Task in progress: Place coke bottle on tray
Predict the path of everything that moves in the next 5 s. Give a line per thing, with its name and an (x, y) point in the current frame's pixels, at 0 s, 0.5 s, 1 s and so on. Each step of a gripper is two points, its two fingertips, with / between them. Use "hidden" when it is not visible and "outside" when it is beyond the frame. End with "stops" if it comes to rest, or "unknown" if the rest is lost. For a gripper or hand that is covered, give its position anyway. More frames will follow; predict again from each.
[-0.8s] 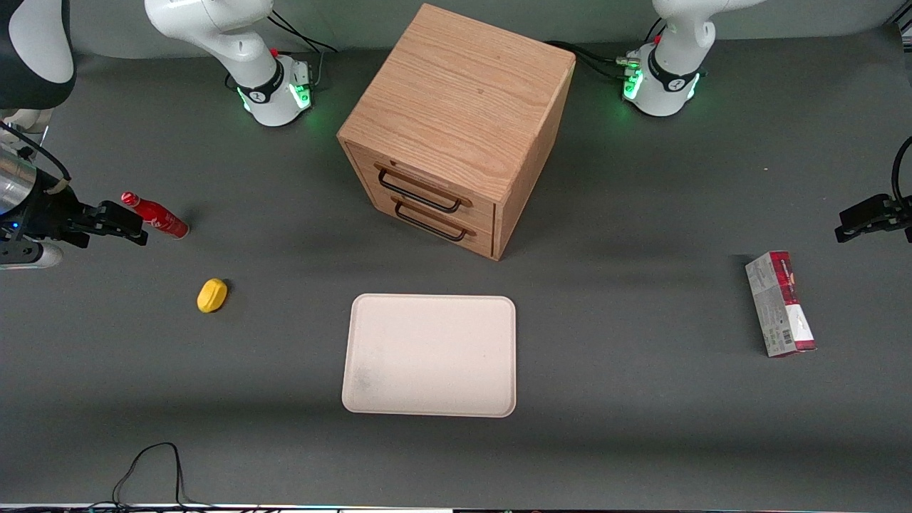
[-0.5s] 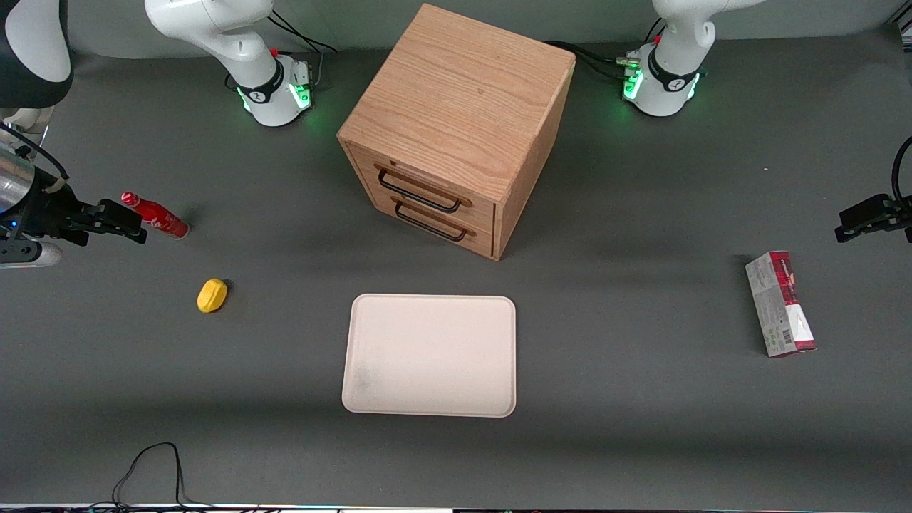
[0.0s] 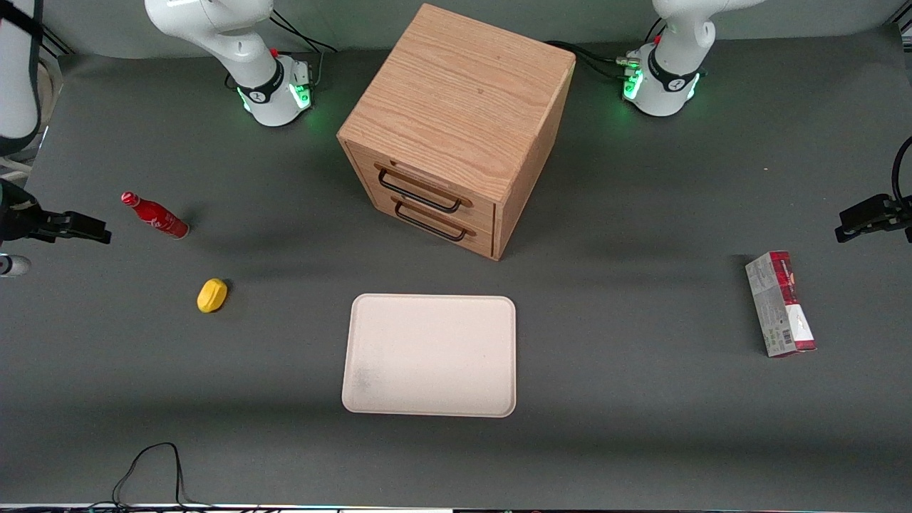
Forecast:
red coke bottle: (157, 217) (157, 217) (157, 217) (157, 217) (157, 217) (148, 216) (137, 237) (156, 277) (216, 316) (274, 343) (332, 371)
gripper: (59, 238)/(108, 239) (78, 233)/(118, 230) (123, 221)/(159, 217) (121, 214)/(156, 210) (133, 213)/(154, 211) (132, 211)/(148, 210) (103, 232)/(122, 232) (108, 271)/(131, 273) (224, 327)/(247, 333) (324, 370)/(346, 372) (342, 375)/(362, 377)

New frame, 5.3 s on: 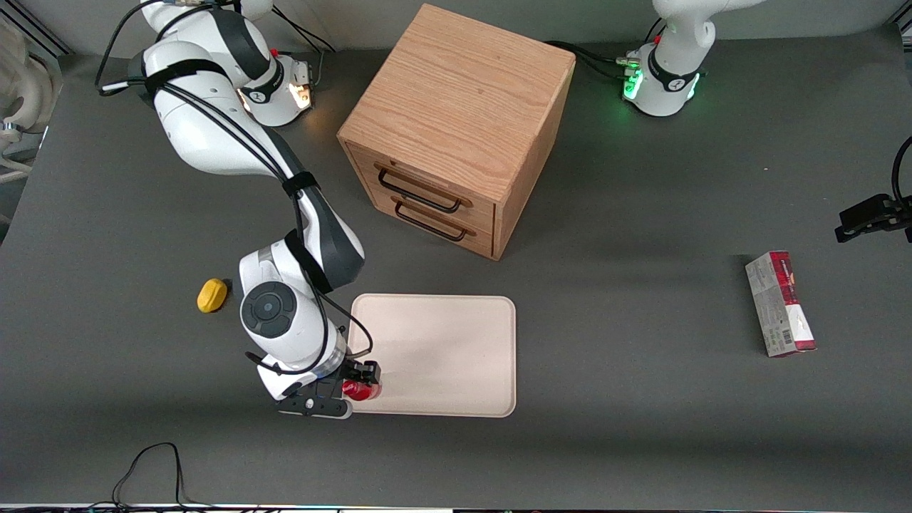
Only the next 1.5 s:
gripper: (337, 379)/(370, 382) (307, 384)/(352, 389) (170, 318)/(224, 317) (115, 248)/(167, 249)

